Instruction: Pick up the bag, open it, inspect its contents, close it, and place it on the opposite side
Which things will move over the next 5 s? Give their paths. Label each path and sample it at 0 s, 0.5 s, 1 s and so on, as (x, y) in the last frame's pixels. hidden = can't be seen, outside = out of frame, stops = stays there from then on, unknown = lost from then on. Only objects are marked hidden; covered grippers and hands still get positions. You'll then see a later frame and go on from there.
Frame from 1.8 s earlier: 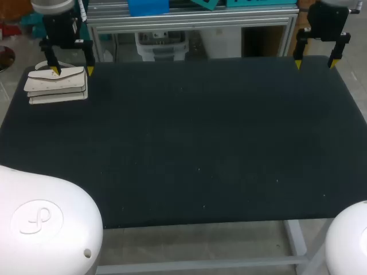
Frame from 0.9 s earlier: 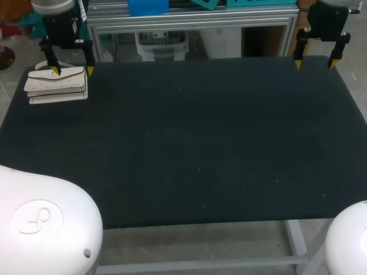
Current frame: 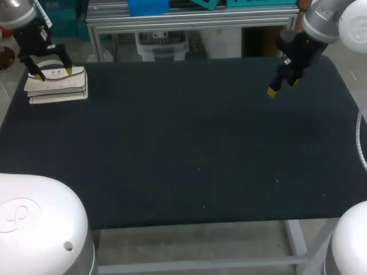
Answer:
white handbag: (57, 84) (57, 84) (57, 84) (57, 84) (60, 86) (66, 89) (75, 93) (87, 97) (93, 100) (111, 110) (124, 114)
robot's left gripper: (55, 74) (55, 73) (35, 72) (24, 75) (29, 81) (34, 85) (48, 89) (59, 92) (61, 92) (78, 104) (102, 107)
robot's right gripper: (283, 86) (284, 89) (263, 100) (254, 111) (248, 113) (246, 113) (244, 115) (239, 121) stops

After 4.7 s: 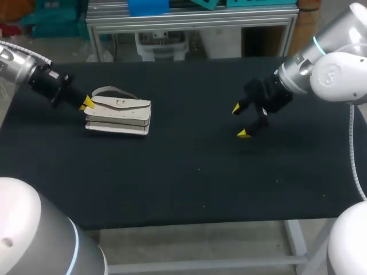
white handbag: (118, 114) (128, 115) (138, 115) (148, 118) (159, 122) (170, 127) (175, 129) stops
robot's left gripper: (89, 106) (107, 108) (113, 113) (123, 122) (142, 130) (147, 127) (136, 126) (122, 120) (118, 115) stops
robot's right gripper: (239, 122) (239, 122) (239, 122) (239, 122) (239, 122) (239, 122) (239, 122) (237, 118) (226, 117) (216, 120) (206, 124)

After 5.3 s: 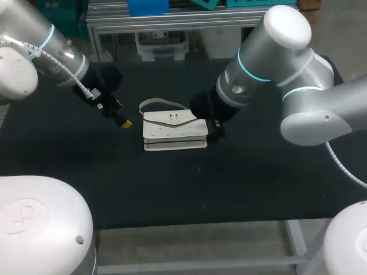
robot's left gripper: (122, 114) (124, 114) (126, 117) (126, 119) (127, 115) (136, 111) (150, 112) (156, 118) (159, 115) (160, 110) (156, 108)
robot's right gripper: (204, 125) (202, 127) (200, 128) (196, 129) stops

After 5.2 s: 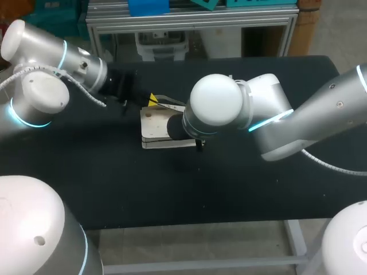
white handbag: (173, 124) (174, 126) (174, 127) (174, 126) (172, 122) (171, 119) (172, 121) (174, 123) (173, 121) (169, 117) (167, 108)
robot's left gripper: (153, 101) (155, 107) (157, 116) (162, 115) (162, 106) (154, 92) (158, 96) (160, 101) (160, 99) (157, 93) (153, 81)
robot's right gripper: (193, 130) (194, 130) (194, 131) (194, 131) (194, 130) (194, 130) (194, 131) (194, 131) (194, 131) (193, 127) (193, 112)

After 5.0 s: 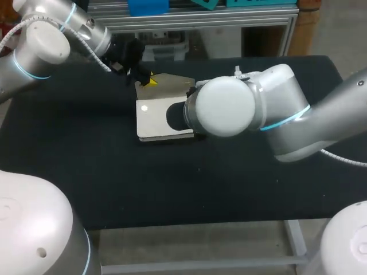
white handbag: (167, 108) (166, 105) (171, 105) (173, 102) (174, 98) (173, 96) (172, 95) (172, 96) (173, 97) (172, 99) (172, 101)
robot's left gripper: (153, 81) (150, 78) (155, 76) (156, 72) (157, 67) (156, 66) (155, 70) (158, 71) (157, 70) (156, 71) (156, 73)
robot's right gripper: (193, 112) (196, 100) (194, 88) (187, 82) (183, 87) (186, 97) (186, 92) (186, 88) (184, 96) (186, 101) (185, 103)

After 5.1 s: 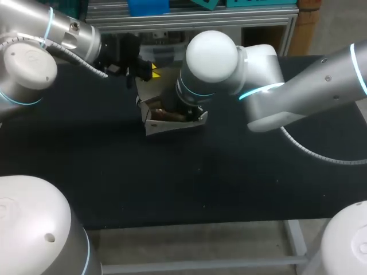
white handbag: (171, 101) (172, 101) (172, 101) (172, 103) (172, 105) (173, 111) (175, 116) (176, 120) (177, 124) stops
robot's left gripper: (156, 73) (157, 73) (157, 73) (157, 74) (158, 75) (161, 79) (162, 85) (164, 95) (164, 100) (164, 101) (165, 103)
robot's right gripper: (185, 103) (186, 104) (186, 103) (185, 99) (186, 89) (190, 94) (194, 109) (195, 120) (195, 131) (197, 141) (199, 140)

